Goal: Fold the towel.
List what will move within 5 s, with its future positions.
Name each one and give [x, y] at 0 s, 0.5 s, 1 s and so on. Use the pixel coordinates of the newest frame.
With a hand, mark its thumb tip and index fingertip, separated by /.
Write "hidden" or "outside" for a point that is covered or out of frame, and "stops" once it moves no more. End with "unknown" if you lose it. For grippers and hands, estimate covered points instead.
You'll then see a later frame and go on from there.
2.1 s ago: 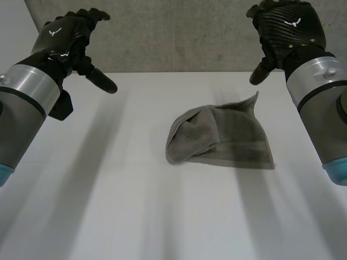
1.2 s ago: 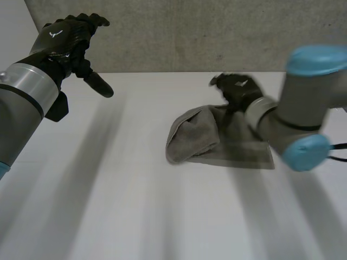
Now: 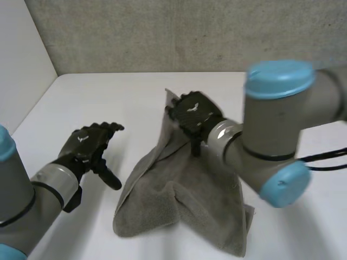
grey towel: [183, 187] [184, 183] [187, 181] [186, 160] [185, 105] [190, 86] [191, 112] [194, 135] [202, 147] [197, 148] [185, 155]
left robot hand: [119, 187]/[123, 128] [127, 206]/[129, 159] [138, 190]/[141, 162] [141, 154]/[142, 129] [133, 69]/[135, 49] [131, 60]/[138, 39] [148, 115]/[161, 89] [161, 157]/[177, 127] [152, 147]/[166, 121] [139, 148]/[148, 132] [106, 157]/[116, 134]
right robot hand: [196, 154]/[168, 112] [156, 164]/[131, 140] [158, 169]/[136, 144] [177, 116]/[163, 99] [210, 41]/[199, 19] [215, 73]/[197, 41] [225, 135]/[202, 103] [237, 189]/[210, 158] [255, 216]/[226, 187] [252, 211]/[224, 182] [246, 197]/[219, 168]

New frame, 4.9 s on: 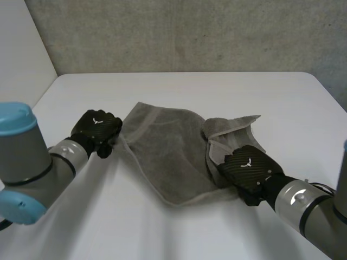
grey towel: [187, 152] [178, 167] [179, 167] [179, 167] [177, 166] [173, 159] [171, 150] [171, 151] [185, 43] [168, 97] [166, 110]
left robot hand: [108, 151]/[116, 136] [98, 181]/[117, 126] [115, 218]/[142, 164] [118, 202]/[140, 155] [116, 200]/[139, 152] [118, 202]/[141, 156] [123, 194]/[140, 158] [120, 187]/[134, 162] [91, 4]/[95, 0] [98, 100]/[104, 87] [91, 121]/[97, 106]
right robot hand: [244, 199]/[221, 171] [252, 190]/[209, 158] [235, 166]/[211, 149] [260, 149]/[241, 125] [245, 184]/[216, 156] [244, 183]/[219, 162] [252, 156]/[241, 134] [248, 160]/[236, 139] [279, 5]/[274, 0] [234, 114]/[220, 92] [238, 134]/[227, 115]

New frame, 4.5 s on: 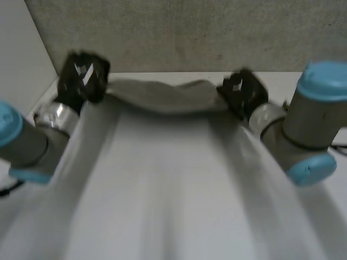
grey towel: [168, 97] [166, 110] [165, 122] [167, 127] [173, 126] [179, 133] [182, 138] [185, 136] [191, 132] [195, 129] [197, 130]
left robot hand: [98, 100]/[104, 87] [91, 121]/[97, 106] [84, 142]/[91, 125] [82, 150]/[88, 133] [82, 148]/[88, 133] [79, 144]/[84, 132] [93, 124]/[99, 111] [105, 116]/[111, 99] [105, 124]/[112, 100] [106, 130]/[114, 103] [109, 136]/[121, 111]
right robot hand: [234, 114]/[220, 92] [238, 134]/[227, 115] [241, 155]/[233, 137] [247, 160]/[238, 143] [258, 153]/[245, 135] [270, 142]/[253, 124] [254, 128]/[241, 115] [246, 118]/[236, 107] [255, 111]/[246, 98] [261, 106]/[253, 92] [264, 111]/[253, 91]

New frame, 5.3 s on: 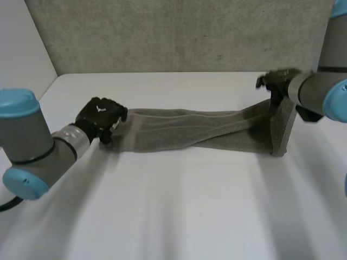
grey towel: [200, 129] [200, 129] [207, 129] [207, 135] [211, 140] [211, 140] [211, 140] [211, 140] [208, 144] [202, 150] [196, 157]
left robot hand: [106, 141]/[124, 119] [112, 155]/[124, 128] [111, 147]/[118, 132] [87, 150]/[96, 133] [93, 134]/[102, 105] [127, 136]/[136, 115] [123, 143]/[134, 121] [119, 150]/[132, 127] [110, 159]/[123, 137] [96, 168]/[107, 150] [83, 178]/[92, 163]
right robot hand: [272, 113]/[258, 86] [276, 161]/[262, 131] [285, 152]/[275, 129] [287, 160]/[273, 136] [322, 182]/[294, 146] [316, 175]/[296, 138] [312, 173]/[292, 135] [307, 171]/[288, 132] [305, 173]/[286, 137] [303, 178]/[285, 147] [301, 185]/[283, 158]

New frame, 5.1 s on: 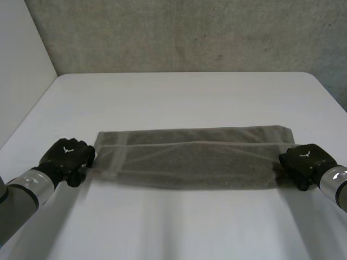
left robot hand: [81, 180]/[89, 165] [73, 149]/[88, 110] [98, 162]/[112, 133] [100, 159]/[112, 136] [103, 157]/[113, 140] [103, 156]/[113, 141] [102, 157]/[112, 141] [102, 158]/[112, 140] [100, 160]/[111, 143] [99, 163]/[110, 146] [95, 155]/[106, 140]
right robot hand: [301, 188]/[282, 160] [311, 149]/[289, 104] [281, 158]/[265, 134] [279, 155]/[264, 136] [276, 151]/[264, 138] [275, 148]/[263, 139] [274, 147]/[262, 140] [272, 145]/[260, 140] [271, 147]/[260, 140] [271, 149]/[260, 141] [271, 142]/[260, 133]

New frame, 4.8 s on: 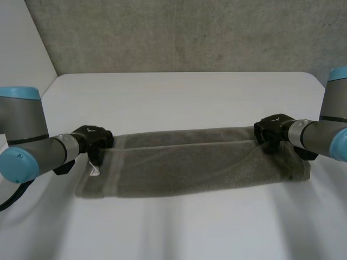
grey towel: [193, 162] [194, 155] [195, 154] [195, 154] [193, 155] [193, 155] [194, 155] [209, 155] [203, 154] [195, 155] [191, 158]
left robot hand: [98, 164]/[110, 147] [92, 141]/[101, 130] [93, 141]/[99, 128] [94, 160]/[104, 137] [95, 178]/[103, 154] [94, 182]/[102, 158] [92, 182]/[101, 158] [91, 181]/[101, 156] [85, 156]/[97, 116] [109, 155]/[121, 113] [142, 162]/[152, 121]
right robot hand: [270, 151]/[260, 142] [271, 128]/[261, 119] [268, 133]/[250, 104] [281, 155]/[256, 122] [300, 171]/[279, 139] [303, 174]/[286, 144] [302, 173]/[288, 147] [319, 159]/[310, 144] [217, 141]/[202, 119] [204, 153]/[187, 126] [226, 173]/[207, 139]

